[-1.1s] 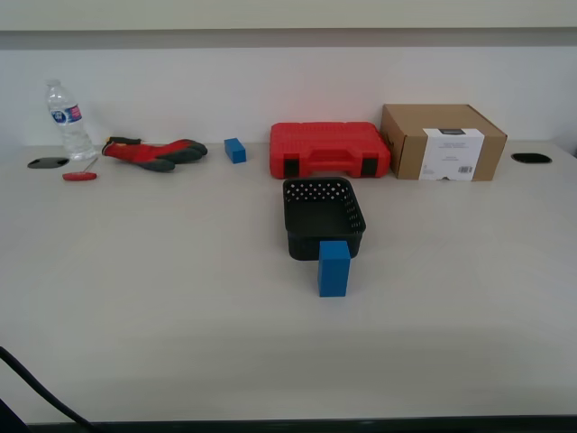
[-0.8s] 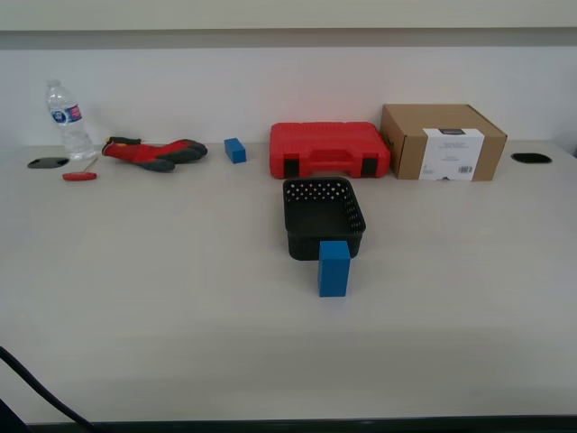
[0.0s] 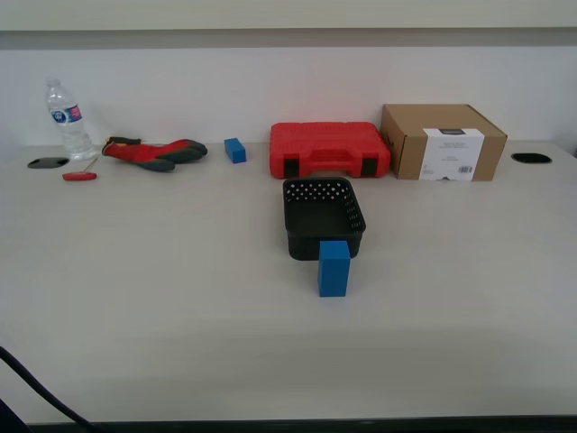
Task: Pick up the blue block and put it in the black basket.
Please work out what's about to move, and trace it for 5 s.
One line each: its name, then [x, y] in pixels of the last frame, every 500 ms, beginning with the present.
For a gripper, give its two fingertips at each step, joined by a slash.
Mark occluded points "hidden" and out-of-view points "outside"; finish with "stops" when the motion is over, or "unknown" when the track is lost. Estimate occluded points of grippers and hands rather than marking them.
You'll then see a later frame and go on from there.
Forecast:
blue block: [334, 269] [334, 269] [334, 269] [334, 269] [334, 269] [332, 269] [343, 213] [338, 186] [325, 211] [328, 220] [328, 220]
robot's left gripper: outside outside [239, 122]/[239, 122] [318, 211]/[318, 211] [335, 215]/[338, 220] [333, 253]/[346, 277] [344, 236]/[352, 247] [324, 166]/[331, 177] [330, 200]/[337, 211] [324, 202]/[337, 218] [342, 168]/[343, 169]

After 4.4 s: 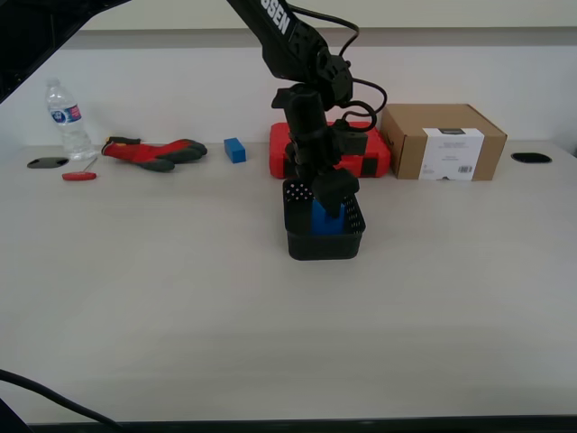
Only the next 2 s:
robot's left gripper: [323, 201]/[337, 219] [341, 168]/[343, 170] [342, 167]/[342, 167] [341, 165]/[341, 165] [343, 162]/[343, 162]

